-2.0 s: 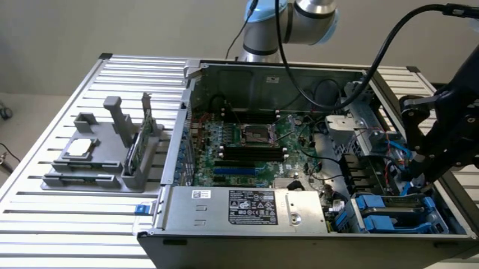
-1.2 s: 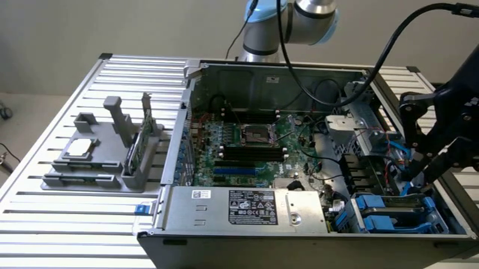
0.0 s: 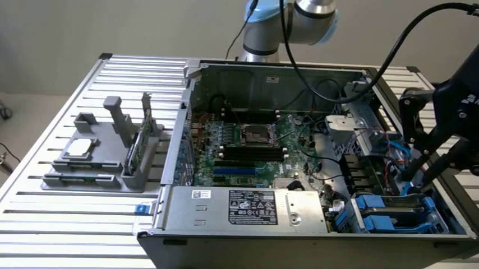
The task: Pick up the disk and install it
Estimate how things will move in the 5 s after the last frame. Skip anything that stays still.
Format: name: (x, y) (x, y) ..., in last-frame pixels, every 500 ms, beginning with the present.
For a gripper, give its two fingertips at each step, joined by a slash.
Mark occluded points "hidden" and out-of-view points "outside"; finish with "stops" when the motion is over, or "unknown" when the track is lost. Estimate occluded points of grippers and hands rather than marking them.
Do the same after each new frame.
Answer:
gripper: (421, 180)/(409, 173) (421, 180)/(409, 173) (421, 180)/(409, 173) (424, 180)/(412, 172) (428, 178)/(416, 171) (429, 178)/(418, 170) (429, 178)/(418, 170) (429, 178)/(418, 171) (427, 182)/(417, 174) (425, 187)/(415, 178) (424, 191)/(415, 183)

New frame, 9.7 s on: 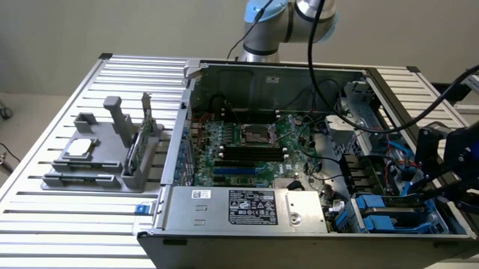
gripper: (421, 197)/(413, 188) (421, 197)/(413, 188) (421, 196)/(414, 188) (421, 196)/(413, 188) (420, 196)/(413, 187) (420, 196)/(413, 188) (418, 194)/(415, 189) (418, 193)/(415, 189) (416, 191)/(413, 186) (413, 187)/(410, 183) (408, 187)/(405, 183)

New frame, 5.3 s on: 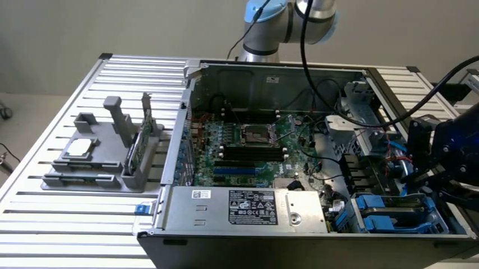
black disk drive: (395, 174) (393, 176) (391, 177) (388, 179) (386, 180) (389, 183) (389, 184) (390, 184) (392, 184) stops
gripper: (408, 187)/(405, 183) (405, 188)/(402, 183) (397, 188)/(395, 183) (390, 187)/(388, 183) (388, 188)/(386, 184) (391, 193)/(389, 189) (392, 195)/(389, 190) (392, 194)/(390, 190) (395, 195)/(393, 191) (397, 195)/(395, 191) (400, 195)/(397, 191)

